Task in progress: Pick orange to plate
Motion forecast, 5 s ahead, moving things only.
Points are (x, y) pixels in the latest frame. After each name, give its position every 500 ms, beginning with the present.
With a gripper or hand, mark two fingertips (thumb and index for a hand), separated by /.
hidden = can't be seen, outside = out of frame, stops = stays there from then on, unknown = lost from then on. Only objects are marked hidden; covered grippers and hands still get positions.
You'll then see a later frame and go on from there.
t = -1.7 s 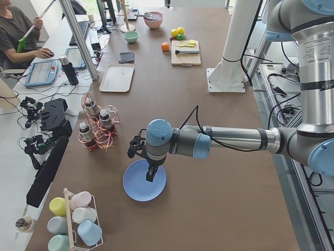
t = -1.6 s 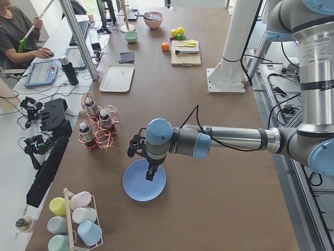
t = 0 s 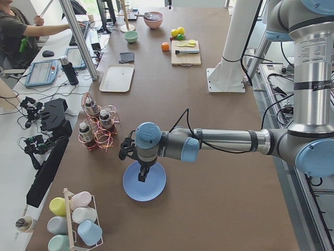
blue plate: (145, 180) (145, 180) (145, 180) (145, 180) (142, 159) (145, 124) (155, 89) (162, 80) (168, 79) (171, 79) (171, 78)
reacher stick with green handle: (38, 22) (43, 26) (48, 30) (50, 32) stops
hand on the left: (77, 26)/(83, 25) (64, 37)/(70, 37) (52, 47)/(57, 49) (49, 50)/(54, 52) (49, 50)/(54, 52) (49, 50)/(54, 52) (49, 50)/(54, 52) (51, 45)/(57, 47) (54, 38)/(60, 40) (53, 39)/(60, 42) (50, 48)/(55, 51)
hand on the right: (40, 16)/(43, 19) (45, 21)/(48, 24) (50, 25)/(53, 28) stops
robot's left gripper: (144, 177)/(150, 159) (131, 196)/(138, 178) (134, 204)/(141, 188) (139, 205)/(143, 192) (138, 185)/(138, 184) (140, 134)/(140, 134) (161, 95)/(161, 95) (173, 86)/(172, 86) (174, 89)/(174, 88) (174, 93)/(173, 85) (173, 94)/(171, 84)
robot's right gripper: (171, 11)/(170, 7) (170, 11)/(169, 7) (170, 12)/(169, 9) (170, 13)/(169, 9) (170, 12)/(169, 8) (168, 13)/(166, 9) (165, 20)/(163, 17) (164, 30)/(162, 25) (165, 39)/(162, 34) (166, 43)/(163, 38) (163, 48)/(161, 43)

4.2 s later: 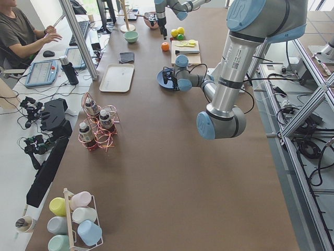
orange: (165, 47) (165, 47) (165, 47) (165, 47) (165, 47) (165, 47) hidden hidden hidden hidden (173, 76)
hand on the left: (55, 35)/(62, 37) (52, 43)/(57, 46) (49, 50)/(54, 52) (49, 50)/(54, 52) (58, 38)/(65, 40) (65, 29)/(72, 31) (58, 38)/(64, 40) (50, 47)/(55, 49) (47, 50)/(52, 52) stops
robot's left gripper: (174, 91)/(174, 87) (174, 94)/(172, 83) (173, 94)/(171, 84) (173, 94)/(171, 84) (173, 94)/(171, 84) (173, 94)/(170, 83) (169, 99)/(167, 88) (162, 110)/(162, 99) (162, 114)/(161, 102) stops
robot's right gripper: (165, 41)/(163, 36) (164, 46)/(162, 41) (163, 48)/(162, 43) (165, 49)/(164, 44) (166, 50)/(165, 46) (165, 50)/(164, 47) (165, 60)/(165, 56) (170, 76)/(171, 71) (172, 80)/(172, 75) (172, 80)/(172, 75) (170, 77)/(171, 71)

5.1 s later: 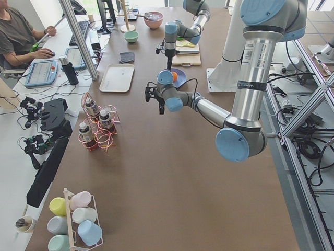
reacher stick with green handle: (48, 33) (48, 33) (48, 33) (48, 33) (46, 29) (36, 21) (23, 16) (14, 15) (11, 18) (8, 22) (6, 24)
hand on the left: (49, 50)/(54, 53) (49, 50)/(54, 53) (46, 48)/(51, 51) (43, 46)/(48, 49) (38, 44)/(42, 47) (30, 42)/(33, 45) (26, 37)/(29, 39) (24, 34)/(29, 37) (26, 34)/(30, 36) (28, 33)/(32, 36) (29, 33)/(33, 36)
hand on the right: (53, 27)/(56, 29) (53, 27)/(56, 29) (53, 27)/(56, 29) (52, 27)/(56, 29) (49, 23)/(53, 26) (41, 18)/(45, 21) (41, 32)/(45, 35) (41, 40)/(44, 43) (41, 41)/(44, 44) stops
robot's left gripper: (161, 113)/(161, 102) (152, 127)/(153, 113) (146, 152)/(149, 137) (148, 168)/(152, 150) (156, 176)/(159, 158) (155, 175)/(158, 157) stops
robot's right gripper: (168, 74)/(169, 68) (159, 44)/(159, 39) (162, 22)/(160, 18) (167, 11)/(165, 8) (170, 9)/(168, 5) stops

